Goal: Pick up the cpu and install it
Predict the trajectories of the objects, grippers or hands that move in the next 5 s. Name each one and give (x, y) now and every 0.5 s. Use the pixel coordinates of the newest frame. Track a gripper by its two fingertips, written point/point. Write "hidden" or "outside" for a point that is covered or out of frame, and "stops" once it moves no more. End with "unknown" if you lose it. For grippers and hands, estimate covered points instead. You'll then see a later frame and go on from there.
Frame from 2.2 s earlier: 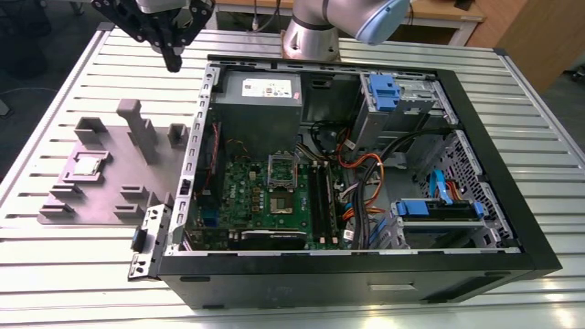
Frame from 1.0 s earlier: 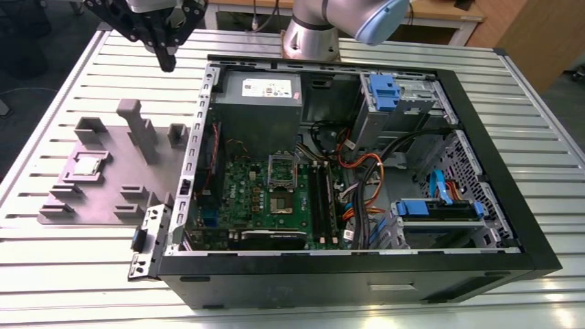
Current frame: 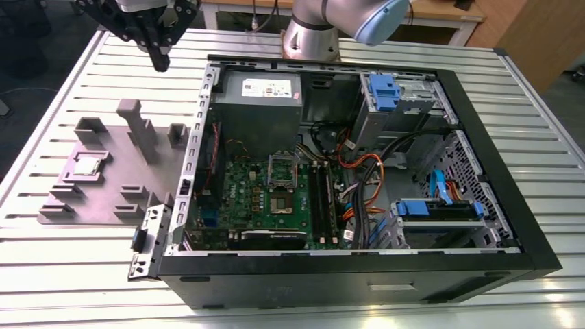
gripper: (164, 73)/(164, 73) (164, 73)/(163, 73) (163, 73)/(162, 73) (161, 73)/(161, 73) (161, 73)/(160, 73) (159, 73)/(159, 73) (154, 73)/(153, 73) (144, 73)/(143, 73) (136, 73)/(136, 73) stops

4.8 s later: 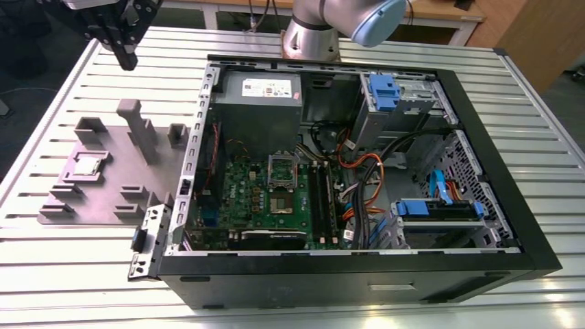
gripper: (132, 73)/(132, 73) (131, 73)/(131, 73) (129, 73)/(129, 73) (129, 73)/(128, 73) (128, 73)/(127, 73) (126, 73)/(125, 73) (123, 73)/(123, 73) (122, 73)/(122, 73) stops

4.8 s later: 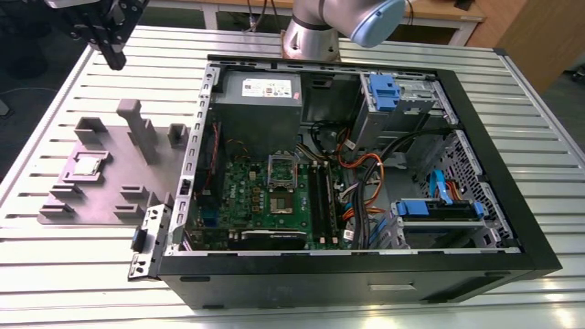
gripper: (120, 73)/(120, 73) (112, 73)/(111, 73) (96, 74)/(96, 74) (72, 78)/(72, 78) (54, 82)/(54, 82) (38, 85)/(37, 85) (29, 86)/(28, 86) (29, 86)/(28, 86) (29, 86)/(28, 86) (30, 86)/(27, 86) (38, 86)/(19, 86)

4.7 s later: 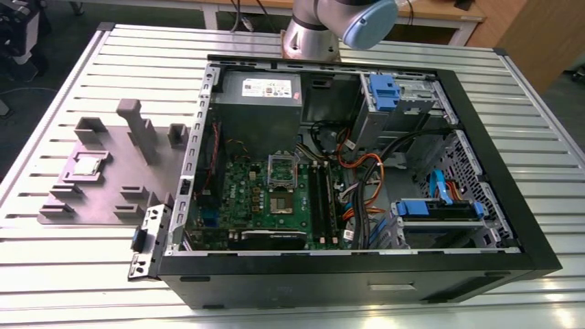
gripper: (33, 86)/(25, 86) (41, 86)/(15, 85) (45, 87)/(12, 86) (46, 88)/(12, 88) (46, 88)/(12, 88) (47, 89)/(13, 89) (48, 91)/(14, 91) (51, 94)/(17, 94) stops

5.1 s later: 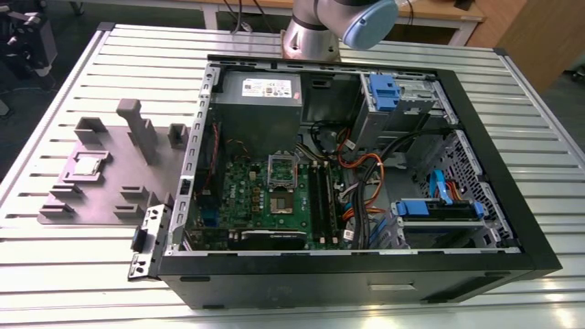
gripper: (52, 96)/(19, 97) (53, 98)/(20, 98) (53, 98)/(20, 99) (54, 99)/(21, 99) (54, 100)/(21, 100) (57, 103)/(24, 104) (57, 104)/(25, 104) (60, 105)/(27, 105) stops

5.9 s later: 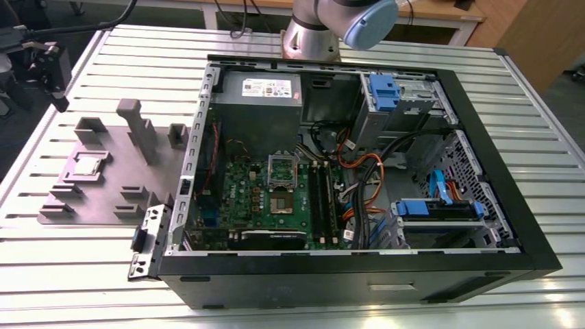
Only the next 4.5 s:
gripper: (67, 116)/(35, 116) (70, 122)/(38, 122) (74, 125)/(43, 125) (74, 125)/(43, 126) (74, 126)/(43, 126) (74, 126)/(44, 126) (75, 126)/(44, 127) (76, 128)/(45, 129) (80, 134)/(49, 135) (85, 138)/(55, 139)

